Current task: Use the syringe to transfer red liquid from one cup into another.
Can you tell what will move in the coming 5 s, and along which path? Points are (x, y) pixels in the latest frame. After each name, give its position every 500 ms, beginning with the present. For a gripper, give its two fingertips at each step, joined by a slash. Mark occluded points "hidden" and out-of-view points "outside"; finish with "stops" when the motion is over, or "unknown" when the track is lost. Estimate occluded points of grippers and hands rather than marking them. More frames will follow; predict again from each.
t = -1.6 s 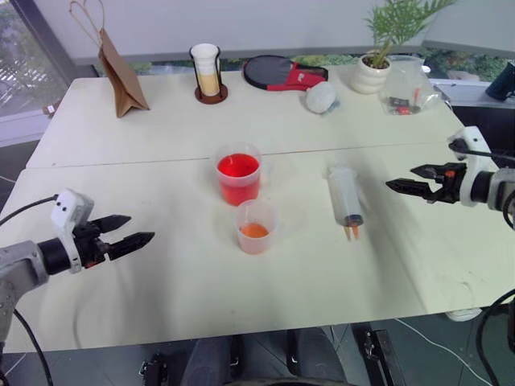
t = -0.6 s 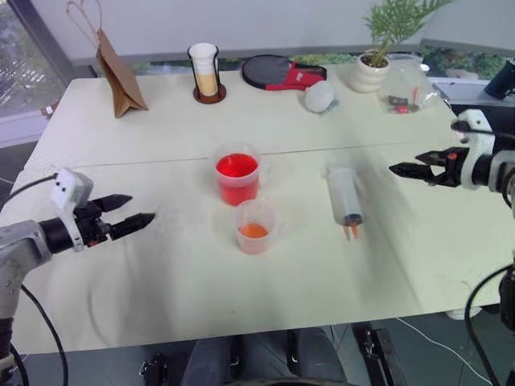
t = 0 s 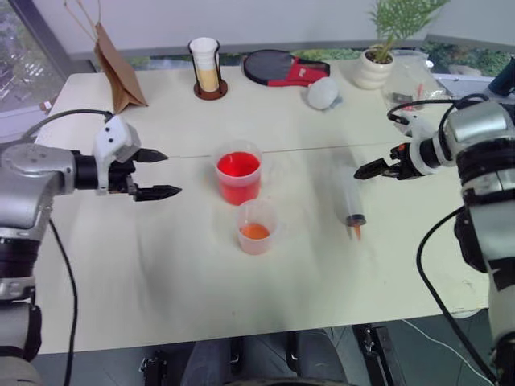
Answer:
clear plastic syringe: (349, 195) (330, 147) (311, 100) (263, 92) (247, 107) (230, 122) (231, 125) (229, 125) (233, 125) (232, 120) (225, 118)
left gripper: (182, 190)/(169, 158) (182, 170)/(166, 140) (182, 150)/(163, 123) (188, 128)/(168, 101) (208, 106)/(190, 73) (229, 84)/(212, 46) (225, 86)/(208, 49) (221, 84)/(206, 53) (231, 78)/(226, 69) (233, 66)/(230, 60) (215, 61)/(209, 48)
right gripper: (353, 177)/(361, 170) (327, 121)/(339, 115) (300, 64)/(317, 60) (241, 66)/(263, 58) (226, 90)/(247, 77) (210, 113)/(232, 96) (211, 116)/(232, 100) (209, 116)/(231, 100) (213, 114)/(234, 98) (214, 110)/(235, 97) (207, 114)/(228, 100)

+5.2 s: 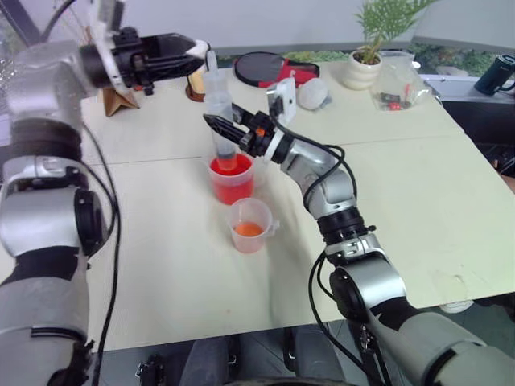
clear plastic syringe: (220, 119) (245, 118) (269, 117) (266, 145) (259, 157) (259, 158) (259, 158) (259, 162) (259, 167) (261, 167) (290, 120)
left gripper: (204, 61)/(196, 43) (197, 83)/(188, 67) (189, 106)/(180, 91) (213, 95)/(206, 75) (246, 86)/(241, 64) (264, 88)/(260, 71) (270, 94)/(267, 85) (271, 103)/(269, 97) (270, 115)/(267, 109) (271, 118)/(269, 113) (224, 129)/(222, 117)
right gripper: (203, 116)/(224, 101) (226, 111)/(250, 99) (250, 106)/(276, 96) (246, 139)/(271, 127) (239, 153)/(263, 140) (238, 155)/(262, 142) (239, 156)/(262, 142) (239, 158)/(263, 143) (240, 162)/(263, 145) (243, 157)/(266, 141) (278, 98)/(300, 92)

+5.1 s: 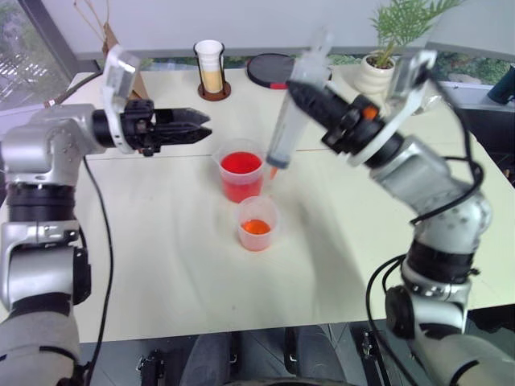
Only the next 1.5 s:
clear plastic syringe: (297, 109) (316, 140) (335, 172) (352, 199)
left gripper: (212, 132)/(211, 118) (214, 155)/(210, 139) (215, 177)/(209, 161) (204, 188)/(195, 172)
right gripper: (286, 84)/(309, 80) (309, 109)/(331, 110) (331, 135)/(354, 141) (371, 129)/(385, 131)

